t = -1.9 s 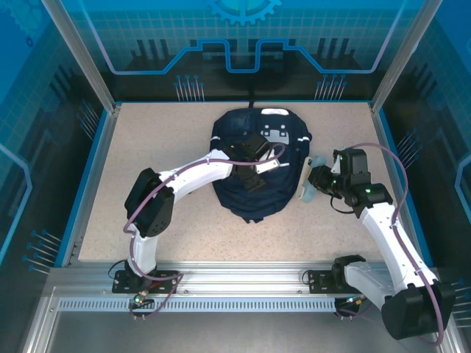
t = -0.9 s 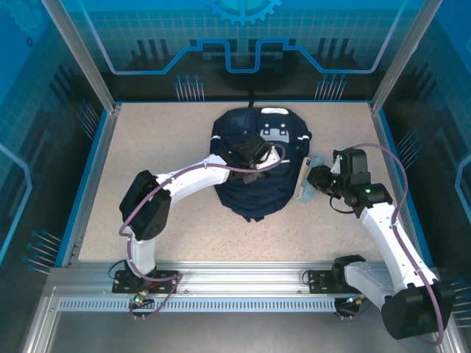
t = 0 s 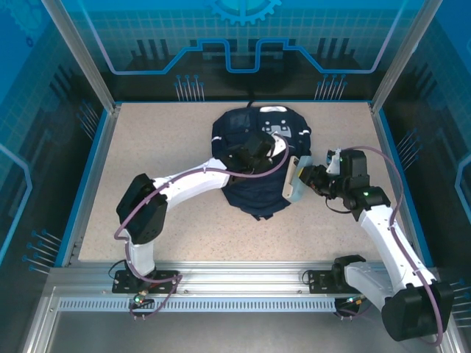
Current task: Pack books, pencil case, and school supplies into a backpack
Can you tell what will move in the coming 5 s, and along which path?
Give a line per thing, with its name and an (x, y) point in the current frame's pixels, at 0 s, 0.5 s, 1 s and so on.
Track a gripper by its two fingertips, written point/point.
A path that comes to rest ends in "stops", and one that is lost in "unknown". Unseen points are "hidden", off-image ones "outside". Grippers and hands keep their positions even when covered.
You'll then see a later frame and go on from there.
light blue and cream pencil case: (297, 179) (287, 172) (278, 166) (272, 165) (270, 164) (262, 158) hidden hidden hidden hidden hidden
left gripper: (255, 171)/(262, 166) (261, 167)/(268, 162) (268, 165)/(275, 158) (270, 164)/(277, 157) (270, 165)/(276, 158) (266, 161)/(273, 155) (254, 164)/(258, 155) (242, 168)/(243, 157) (235, 177)/(235, 165) (236, 192)/(238, 182) (235, 193)/(238, 187)
right gripper: (297, 180)/(302, 168) (289, 174)/(295, 163) (282, 168)/(287, 157) (277, 167)/(284, 156) (275, 171)/(284, 159) (266, 167)/(276, 155) (270, 173)/(278, 160) (276, 179)/(282, 165) (275, 180)/(280, 166) (266, 172)/(272, 160) (266, 171)/(271, 160)

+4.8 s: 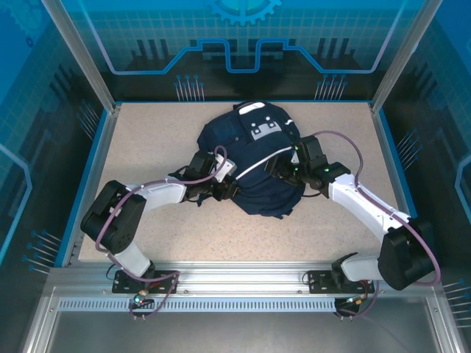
navy blue backpack: (253, 159) (253, 159) (251, 159) (246, 161) stops
left gripper: (235, 193)/(238, 187) (235, 192)/(238, 188) (237, 195)/(240, 190) (242, 203)/(245, 197) (247, 211)/(249, 204) (226, 185)/(224, 172) (219, 187)/(216, 171) (221, 187)/(217, 171) (225, 181)/(222, 168) (225, 182)/(223, 173) (226, 182)/(223, 174)
right gripper: (266, 171)/(271, 160) (265, 171)/(270, 160) (263, 171)/(267, 161) (259, 173)/(263, 163) (255, 174)/(258, 165) (247, 201)/(248, 190) (239, 208)/(233, 196) (238, 210)/(233, 199) (238, 210)/(233, 201) (239, 210)/(234, 201) (254, 204)/(249, 195)

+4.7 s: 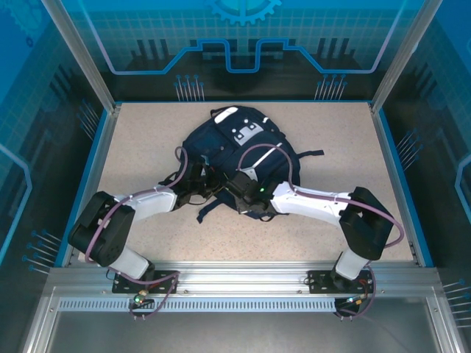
navy blue backpack: (243, 162) (243, 161) (232, 163) (226, 164) (227, 163) (227, 163) (226, 163) stops
left gripper: (225, 183)/(222, 176) (226, 181)/(223, 174) (206, 174)/(201, 164) (195, 173)/(190, 162) (196, 183)/(195, 174) (193, 186)/(195, 179) (190, 184)/(192, 178) (187, 183)/(188, 176) (184, 168)/(180, 156) (170, 173)/(164, 160) (170, 183)/(166, 170)
right gripper: (240, 210)/(235, 201) (263, 200)/(259, 190) (233, 200)/(228, 189) (215, 199)/(210, 188) (217, 199)/(212, 188) (234, 194)/(230, 183) (258, 186)/(253, 174) (260, 175)/(253, 164) (270, 164)/(265, 149) (299, 174)/(297, 156) (308, 185)/(307, 169)

